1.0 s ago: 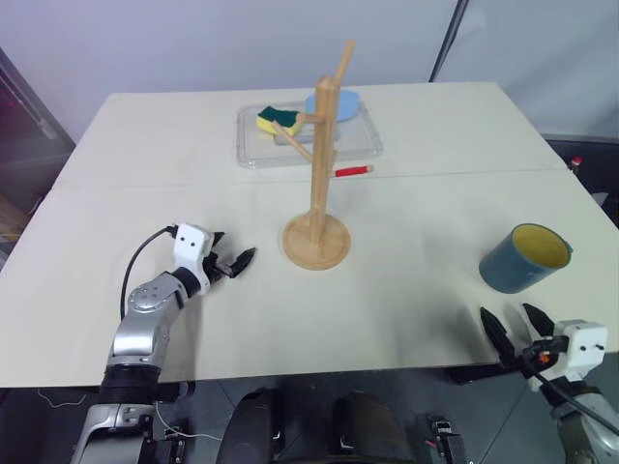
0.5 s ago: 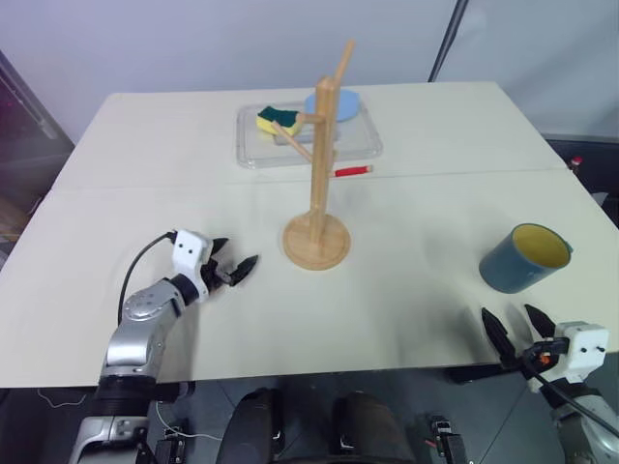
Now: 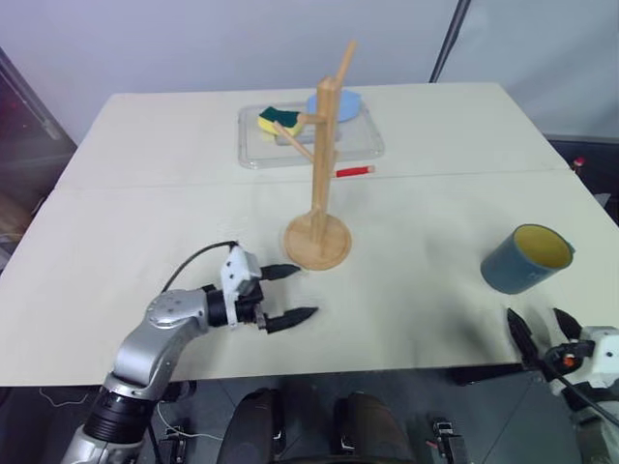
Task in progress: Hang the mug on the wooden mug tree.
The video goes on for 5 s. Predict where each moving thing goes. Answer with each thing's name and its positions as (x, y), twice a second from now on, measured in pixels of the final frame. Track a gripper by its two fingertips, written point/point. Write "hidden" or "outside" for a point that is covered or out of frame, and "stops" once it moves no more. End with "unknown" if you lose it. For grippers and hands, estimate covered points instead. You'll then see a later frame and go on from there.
blue mug with yellow interior: (524, 258) (524, 258) (515, 253) (504, 251) (497, 249) (502, 248) (467, 257) (413, 235) (386, 220) (372, 205) (354, 205)
left gripper: (301, 269)/(318, 308) (315, 279)/(330, 323) (311, 279)/(327, 323) (309, 277)/(324, 320) (304, 273)/(320, 315) (305, 272)/(321, 314) (296, 267)/(312, 309) (287, 254)/(305, 295) (282, 246)/(301, 286) (279, 239)/(298, 278) (280, 232)/(300, 272)
right gripper: (508, 307)/(553, 307) (556, 274)/(606, 276) (538, 258)/(585, 251) (523, 253)/(565, 245) (512, 253)/(549, 241) (528, 246)/(538, 239) (496, 242)/(502, 235) (435, 203)/(443, 191) (406, 184)/(412, 173) (387, 169)/(391, 159) (367, 166)/(370, 157)

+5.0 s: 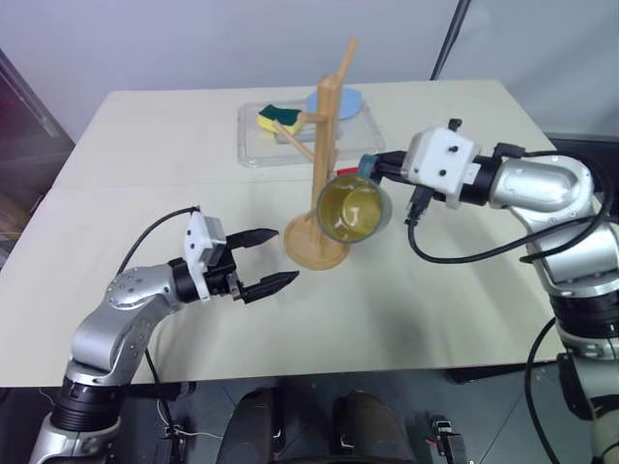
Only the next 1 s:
left gripper: (280, 232)/(300, 272) (277, 213)/(299, 254) (275, 212)/(298, 252)
right gripper: (367, 166)/(370, 157) (356, 170)/(359, 160) (372, 167)/(379, 132)

